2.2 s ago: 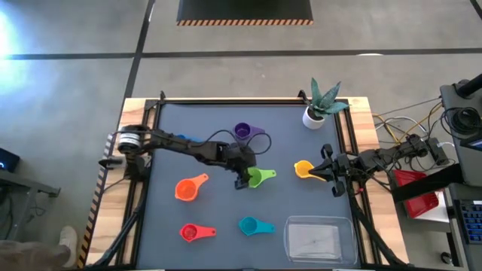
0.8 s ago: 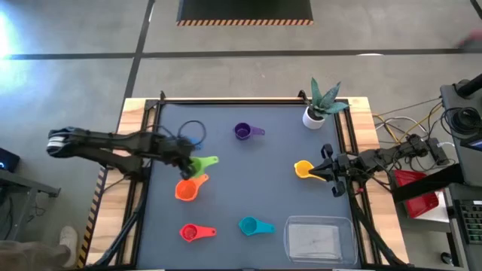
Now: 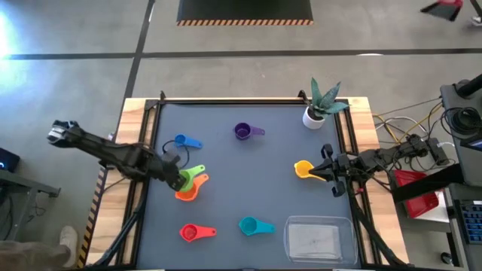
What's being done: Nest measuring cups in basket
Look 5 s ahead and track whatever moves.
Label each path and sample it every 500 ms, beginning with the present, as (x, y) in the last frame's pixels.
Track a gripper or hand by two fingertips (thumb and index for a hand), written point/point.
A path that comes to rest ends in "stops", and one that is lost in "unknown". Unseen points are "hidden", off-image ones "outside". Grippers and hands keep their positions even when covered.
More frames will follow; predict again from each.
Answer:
green measuring cup: (189, 178) (190, 180) (191, 183) (192, 185) (192, 186) (204, 182) (230, 178) (231, 181) stops
orange measuring cup: (190, 187) (190, 187) (190, 187) (190, 187) (192, 188) (204, 184) (230, 181) (231, 183) stops
red broom: (444, 8) (428, 12) (411, 15) (394, 18) (337, 22) (312, 39) (316, 62) (311, 70) (311, 80) (319, 86) (321, 84)
hand on the left: outside outside outside outside outside outside (359, 25)/(354, 28) (343, 45)/(339, 48) (337, 57)/(333, 60) (334, 66)/(330, 69) (335, 53)/(331, 57)
hand on the right: outside outside outside outside outside (421, 63)/(421, 71) (370, 92)/(371, 99) (365, 99)/(366, 105) (362, 102)/(364, 108) (366, 110)/(366, 115) (368, 112)/(366, 118)
robot's left gripper: (180, 178)/(180, 178) (180, 181)/(180, 181) (181, 175)/(186, 181) (181, 174)/(186, 184) (189, 180)/(191, 185) (206, 175)/(206, 176) (230, 173)/(230, 173) (232, 176)/(232, 176) (232, 174)/(231, 179) (230, 167)/(227, 176) (235, 152)/(234, 161)

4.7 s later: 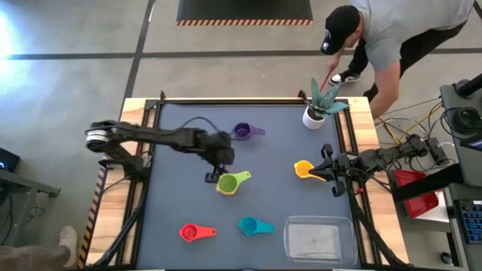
red broom: (322, 87) (321, 82) (316, 76) (310, 72) (313, 75) (313, 76) (316, 73) (330, 78) (316, 73) stops
hand on the left: (332, 69)/(328, 73) (337, 42)/(334, 46) (340, 30)/(336, 33) (337, 36)/(334, 39) (340, 38)/(337, 41) (341, 37)/(337, 40) (343, 33)/(340, 36) (346, 32)/(342, 35) (339, 33)/(335, 36) (332, 42)/(328, 46) (326, 46)/(321, 49)
hand on the right: (369, 115)/(368, 120) (367, 110)/(366, 116) (365, 106)/(364, 112) (364, 104)/(363, 110) (364, 105)/(364, 111) (364, 105)/(364, 111) (369, 113)/(368, 119) (372, 114)/(374, 125) (368, 108)/(367, 114) (364, 102)/(364, 108) (367, 105)/(366, 111)
robot's left gripper: (231, 164)/(229, 172) (229, 149)/(228, 158) (229, 146)/(229, 155) (232, 145)/(232, 155) (240, 129)/(240, 136) (256, 123)/(256, 129) (252, 124)/(252, 129) (250, 122)/(251, 127) (243, 118)/(243, 124) (232, 120)/(234, 127) (235, 118)/(236, 127)

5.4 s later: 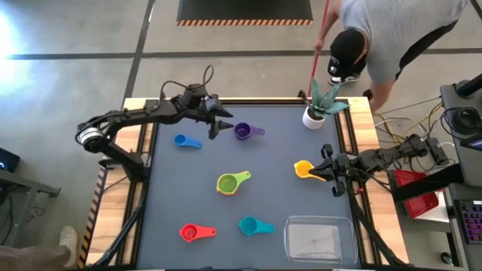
red broom: (313, 73) (325, 71) (329, 72) (329, 74) (329, 74) hidden hidden hidden (315, 69) (320, 73) (318, 74)
hand on the left: (321, 48)/(316, 51) (332, 66)/(327, 69) (336, 83)/(331, 87) (335, 82)/(330, 86) (333, 72)/(328, 76) (335, 73)/(330, 76) (336, 84)/(331, 87) (332, 89)/(326, 92) (319, 85)/(314, 89) (326, 60)/(322, 63) (329, 50)/(325, 54)
robot's left gripper: (233, 117)/(233, 125) (235, 127)/(234, 135) (217, 114)/(217, 124) (213, 119)/(213, 129) (223, 114)/(224, 123) (241, 112)/(242, 119) (246, 110)/(248, 118) (244, 111)/(245, 118) (244, 111)/(245, 117) (243, 110)/(245, 117) (239, 114)/(241, 120)

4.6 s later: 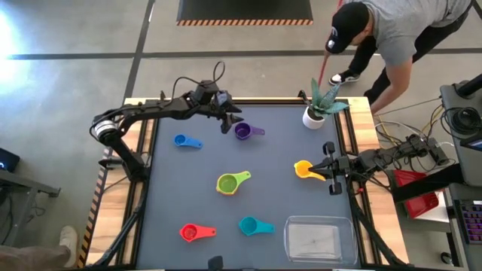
purple measuring cup: (247, 131) (247, 131) (247, 131) (247, 131) (247, 131) (247, 130) (245, 129) (244, 128) (235, 143) (227, 158) (227, 167)
red broom: (322, 74) (317, 74) (311, 75) (314, 78) (332, 80) (346, 73) (351, 66) (356, 60) (378, 62) (401, 64) (402, 69)
hand on the left: (331, 51)/(326, 55) (329, 50)/(324, 54) (327, 48)/(322, 52) (336, 47)/(331, 50) (358, 44)/(353, 47) (368, 41)/(364, 45) outside outside outside outside outside
hand on the right: (368, 111)/(367, 117) (365, 107)/(364, 113) (362, 103)/(362, 109) (363, 101)/(363, 107) (364, 81)/(362, 87) (363, 48)/(359, 53) (373, 37)/(369, 42) (383, 26)/(379, 32) outside outside outside
robot's left gripper: (241, 112)/(243, 119) (239, 114)/(241, 120) (238, 118)/(241, 124) (238, 116)/(241, 123) (237, 116)/(240, 124) (235, 116)/(239, 124) (236, 119)/(240, 126) (235, 122)/(237, 125) (228, 131)/(228, 131) (218, 155)/(218, 155) (223, 170)/(223, 170)

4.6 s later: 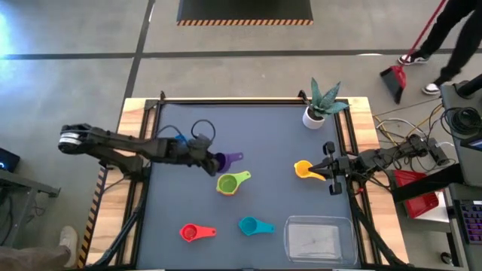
purple measuring cup: (225, 161) (227, 168) (230, 175) (232, 182) stops
red broom: (405, 64) (401, 71) (396, 77) (392, 84) (401, 92) (410, 100) (419, 108) (417, 103) (415, 99) (413, 94) (420, 88)
hand on the left: outside outside outside outside outside outside (451, 71)/(447, 74) (440, 74)/(436, 77) (430, 76)/(425, 80) (419, 79)/(414, 83) outside
hand on the right: outside outside outside (379, 125)/(380, 133) outside outside outside outside outside (403, 134)/(397, 141) outside
robot's left gripper: (219, 158)/(219, 158) (223, 172)/(223, 172) (221, 176)/(222, 176) (222, 171)/(227, 175) (215, 154)/(221, 162) (243, 155)/(242, 165) (247, 153)/(245, 161) (251, 153)/(249, 161) (251, 150)/(249, 158) (251, 145)/(250, 153) (245, 140)/(244, 147)
robot's right gripper: (309, 170)/(309, 170) (309, 170)/(309, 170) (309, 170)/(309, 170) (309, 170)/(309, 170) (309, 170)/(309, 170) (309, 170)/(309, 170) (309, 170)/(309, 170) (310, 167)/(310, 167) (314, 160)/(314, 160) (310, 152)/(310, 152) (304, 154)/(304, 154)

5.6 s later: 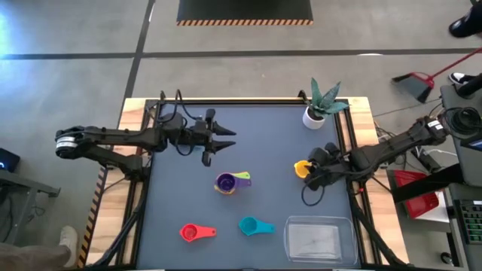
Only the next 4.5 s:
yellow measuring cup: (308, 170) (308, 170) (308, 170) (307, 170) (301, 167) (293, 165) (289, 163) (287, 162) (285, 161) (283, 160)
red broom: (427, 81) (422, 81) (422, 81) (436, 79) (439, 80) (440, 80) hidden hidden hidden hidden
robot's left gripper: (236, 135)/(235, 142) (238, 136)/(237, 143) (238, 138)/(237, 145) (238, 138)/(237, 145) (238, 138)/(237, 145) (241, 141)/(240, 148) (249, 139)/(248, 149) stops
robot's right gripper: (303, 167)/(305, 163) (305, 164)/(310, 158) (303, 165)/(308, 160) (304, 164)/(304, 164) (297, 159)/(297, 159) (289, 157)/(289, 157) (287, 155)/(287, 155) (284, 154)/(284, 154) stops

